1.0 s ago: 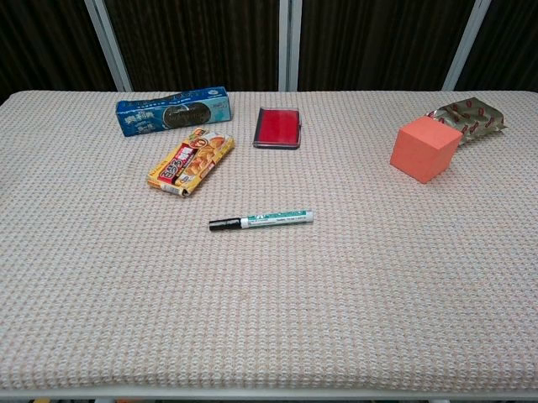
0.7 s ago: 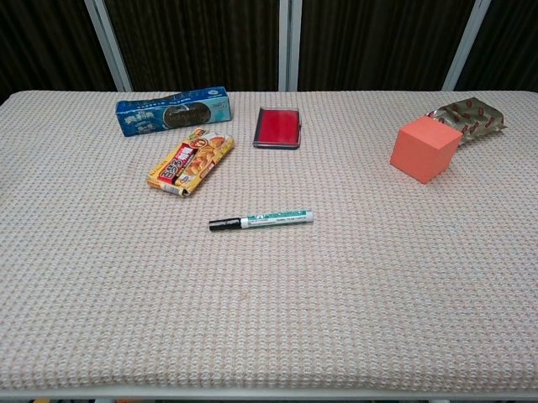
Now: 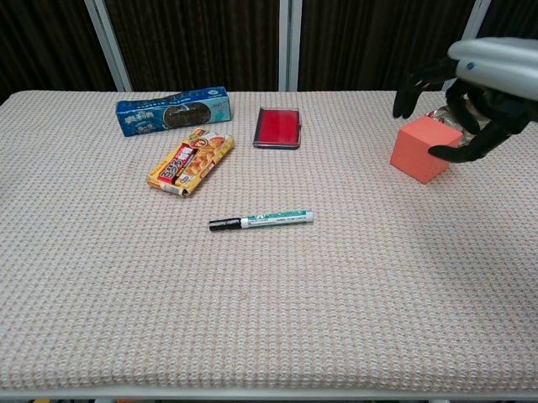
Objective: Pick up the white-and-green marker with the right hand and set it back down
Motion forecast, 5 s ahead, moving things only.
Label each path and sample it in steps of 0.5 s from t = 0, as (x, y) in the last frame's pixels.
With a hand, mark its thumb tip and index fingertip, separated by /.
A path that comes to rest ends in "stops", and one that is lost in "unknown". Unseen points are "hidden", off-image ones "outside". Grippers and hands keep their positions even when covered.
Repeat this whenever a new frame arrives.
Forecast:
white-and-green marker: (272, 219) (272, 219) (272, 219) (272, 220) (270, 221) (267, 221) (267, 215) (278, 184) (297, 134) (266, 126) (257, 128)
black marker cap: (225, 224) (225, 224) (225, 224) (225, 224) (223, 224) (220, 224) (220, 220) (231, 188) (250, 135) (218, 125) (209, 128)
left robot hand: outside outside outside outside outside outside outside outside (30, 144)/(37, 96) (119, 154)/(123, 113) (158, 152)/(163, 115)
right robot hand: (430, 151)/(397, 116) (340, 212)/(322, 196) (314, 213)/(298, 198) (300, 223)/(285, 207) (297, 227)/(283, 212) (290, 227)/(276, 211) (290, 221)/(276, 206) (300, 192)/(288, 176) (320, 144)/(308, 127) (288, 136)/(277, 119) (280, 139)/(269, 123)

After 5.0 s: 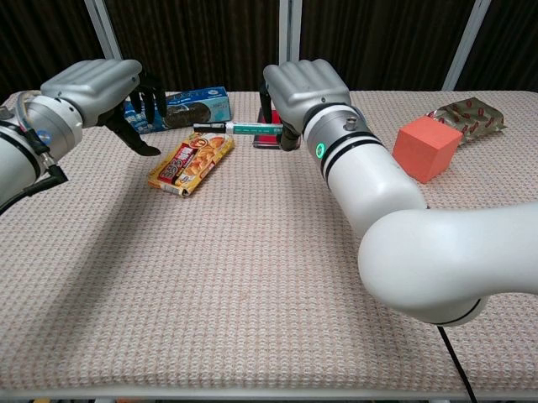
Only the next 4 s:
white-and-green marker: (257, 128) (249, 133) (238, 133) (228, 132) (222, 132) (233, 131) (278, 150) (323, 192) (324, 206)
black marker cap: (209, 128) (202, 131) (191, 131) (180, 129) (175, 129) (166, 130) (137, 153) (119, 198) (124, 212)
left robot hand: (158, 152)/(163, 115) (171, 151)/(174, 120) (176, 146)/(177, 117) (176, 144)/(174, 121) (176, 141)/(172, 125) (169, 139)/(163, 126) (140, 162)/(133, 149) (113, 194)/(111, 167) (106, 188)/(113, 139)
right robot hand: (280, 139)/(269, 123) (270, 143)/(260, 126) (260, 143)/(250, 126) (249, 142)/(240, 125) (244, 142)/(235, 125) (257, 141)/(247, 125) (305, 160)/(293, 143) (354, 192)/(336, 154) (364, 195)/(337, 123)

